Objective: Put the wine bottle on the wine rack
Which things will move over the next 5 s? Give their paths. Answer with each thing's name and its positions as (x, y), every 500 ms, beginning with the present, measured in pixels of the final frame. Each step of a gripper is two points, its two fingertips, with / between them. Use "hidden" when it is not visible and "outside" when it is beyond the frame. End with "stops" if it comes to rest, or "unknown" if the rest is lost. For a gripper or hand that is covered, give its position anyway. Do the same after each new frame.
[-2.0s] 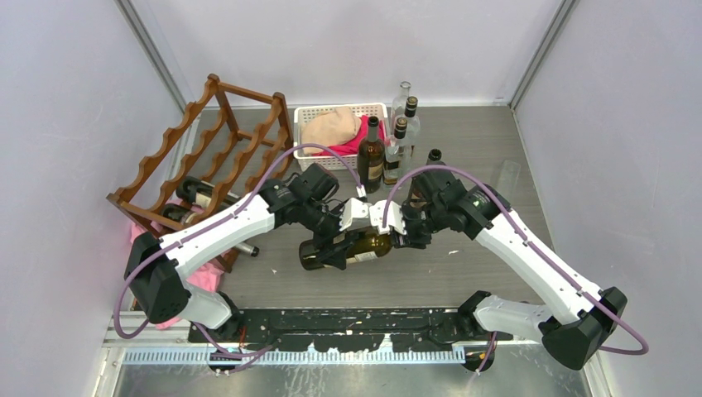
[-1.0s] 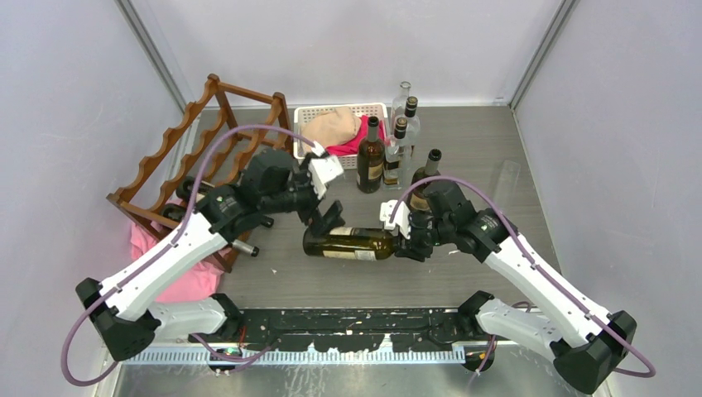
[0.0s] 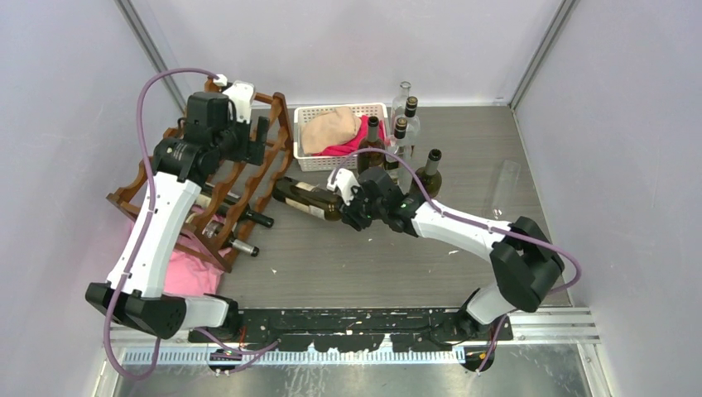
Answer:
green wine bottle with white label: (315, 202) (303, 193) (293, 192) (276, 189) (256, 181) (244, 178) stops
robot's left gripper: (229, 141)/(263, 149) (229, 147)/(260, 155) (236, 155)/(259, 161) (241, 161)/(261, 168) (235, 158)/(261, 164) (226, 154)/(252, 158) (227, 154)/(250, 158) (227, 155)/(251, 159) (226, 159)/(250, 163) (224, 159)/(250, 163) (220, 157)/(252, 159)
robot's right gripper: (343, 220)/(349, 210) (330, 213)/(336, 204) (318, 209)/(323, 201) (301, 205)/(306, 197) (285, 194)/(289, 186) (274, 191)/(278, 183) (268, 194)/(272, 187) (262, 195)/(268, 187) (257, 193)/(264, 185) (254, 196)/(267, 179) (268, 206)/(279, 177)

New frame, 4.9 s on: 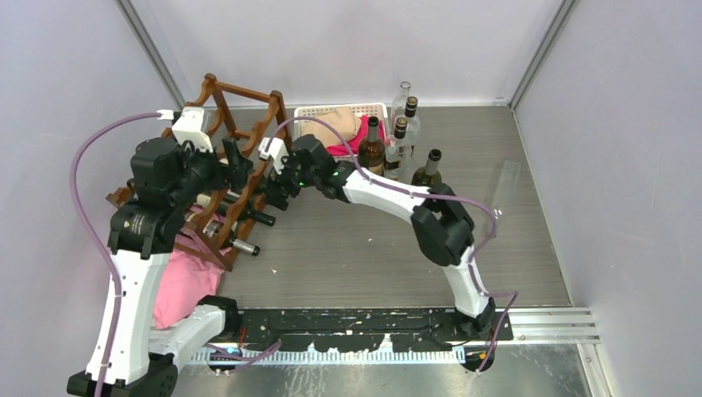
green wine bottle with white label: (239, 177) (239, 177) (239, 177) (239, 177) (239, 177) (242, 179) (248, 186) stops
robot's left gripper: (218, 158)/(251, 161) (238, 167)/(264, 166) (245, 163)/(270, 163) (241, 140)/(267, 146) (257, 143)/(261, 144) (261, 145)/(266, 147) (266, 160)/(269, 163) (265, 161)/(277, 172) (254, 130)/(282, 146) (285, 150)/(305, 157) (327, 168)/(346, 180)
robot's right gripper: (265, 203)/(276, 176) (303, 226)/(307, 195) (341, 197)/(346, 163) (372, 174)/(384, 140) (380, 172)/(392, 139) (387, 169)/(401, 139) (391, 170)/(406, 140) (393, 169)/(409, 139) (410, 162)/(435, 137) (422, 167)/(447, 150) (426, 164)/(435, 158)

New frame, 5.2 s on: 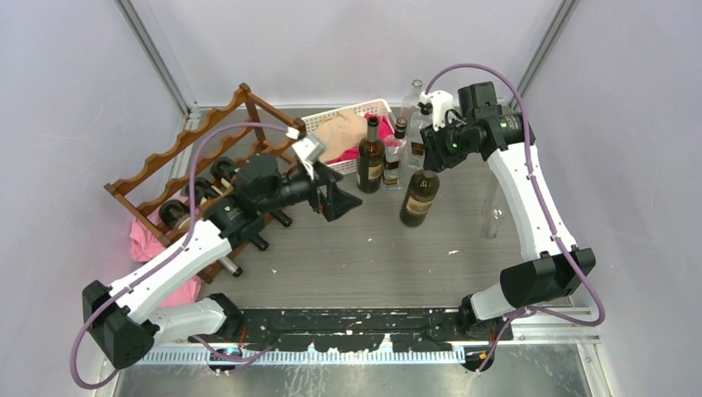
wine bottle with tan label: (421, 193) (388, 222) (386, 213) (382, 220) (380, 233) (381, 241) (382, 243) (383, 243) (384, 242) (366, 234) (341, 222)
robot's left gripper: (342, 176)/(360, 198) (364, 199)/(375, 229) (371, 209)/(380, 238) (370, 219)/(376, 242) (362, 235)/(364, 258) (367, 240)/(366, 264) (366, 240)/(366, 264) (366, 240)/(366, 264) (365, 221)/(368, 255) (329, 158)/(354, 187) (271, 134)/(305, 151)
robot's right gripper: (425, 167)/(435, 161) (416, 184)/(423, 182) (416, 175)/(422, 174) (416, 183)/(429, 180) (426, 206)/(438, 181) (417, 250)/(407, 214) (409, 256)/(401, 221) (408, 254)/(402, 225) (407, 256)/(407, 227) (396, 256)/(403, 230) (352, 241)/(364, 217)

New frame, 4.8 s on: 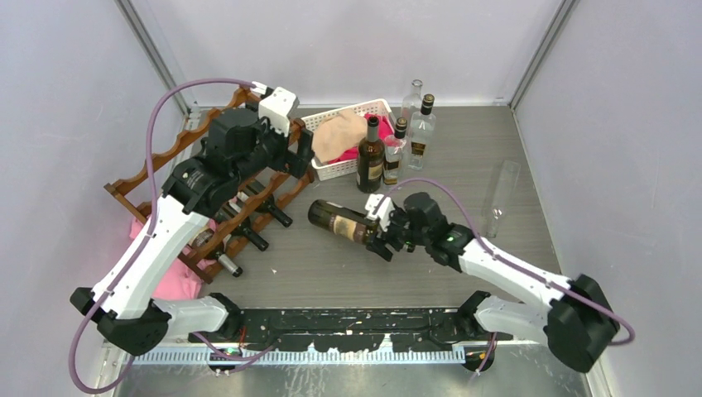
wine bottle with tan label: (350, 227) (323, 212) (311, 198) (290, 186) (281, 178) (272, 171) stops
robot's left gripper: (281, 135)/(315, 153) (259, 133)/(294, 150) (251, 132)/(285, 149) (252, 136)/(284, 153) (249, 136)/(281, 152) (250, 136)/(280, 152) (252, 137)/(282, 153) (254, 138)/(283, 154) (254, 138)/(283, 154) (254, 139)/(282, 155) (250, 142)/(279, 158)
robot's right gripper: (367, 246)/(377, 222) (334, 232)/(348, 210) (324, 220)/(340, 201) (303, 207)/(319, 189) (287, 194)/(304, 178) (280, 190)/(296, 174) (277, 189)/(293, 173) (277, 187)/(294, 173) (276, 186)/(295, 170) (282, 185)/(301, 166) (296, 197)/(310, 183)

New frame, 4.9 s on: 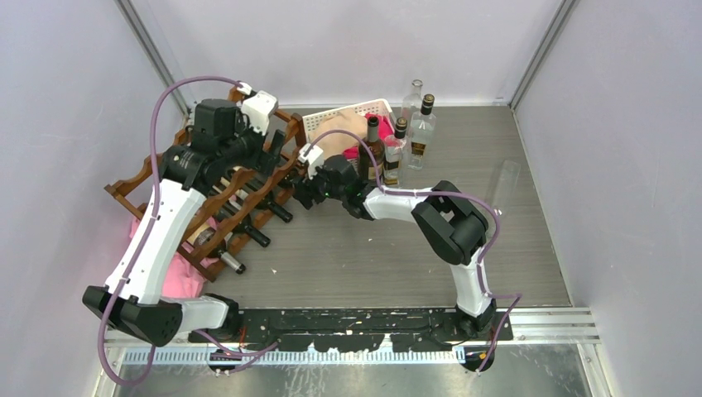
robot's left gripper: (250, 142)/(279, 158) (250, 149)/(278, 164) (252, 156)/(279, 172) (254, 157)/(280, 173) (255, 157)/(280, 173) (255, 161)/(278, 175) (255, 161)/(277, 175) (255, 160)/(280, 174) (246, 142)/(279, 152) (256, 159)/(286, 165) (274, 163)/(296, 167)
robot's right gripper: (295, 196)/(308, 181) (299, 189)/(306, 182) (300, 192)/(307, 186) (302, 194)/(308, 188) (300, 193)/(307, 187) (301, 195)/(307, 189) (296, 193)/(303, 188) (293, 194)/(303, 184) (299, 211)/(314, 191) (341, 239)/(340, 208) (390, 227)/(399, 198)

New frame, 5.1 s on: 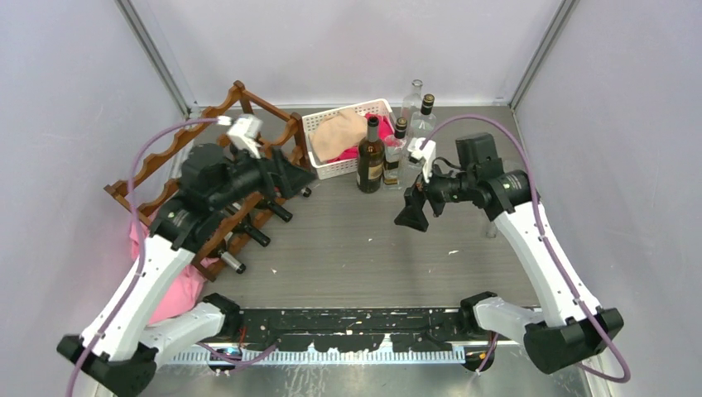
dark brown wine bottle: (371, 159) (371, 159) (371, 159) (371, 159) (370, 159) (364, 168) (366, 206) (374, 227) (377, 224) (381, 214) (382, 211)
robot's left gripper: (293, 169)/(315, 174) (335, 190)/(357, 203) (329, 196)/(352, 209) (321, 193)/(346, 207) (315, 194)/(340, 208) (311, 194)/(336, 210) (313, 189)/(338, 209) (333, 190)/(354, 211) (357, 204)/(371, 227) (358, 214)/(369, 241) (365, 221)/(372, 243)
robot's right gripper: (395, 220)/(408, 193) (386, 189)/(403, 169) (369, 128)/(394, 108) (360, 135)/(382, 117) (363, 134)/(374, 125) (361, 138)/(370, 132) (381, 164)/(388, 160) (400, 181)/(406, 181) (410, 182)/(417, 184) (413, 176)/(419, 178) (413, 172)/(419, 175)

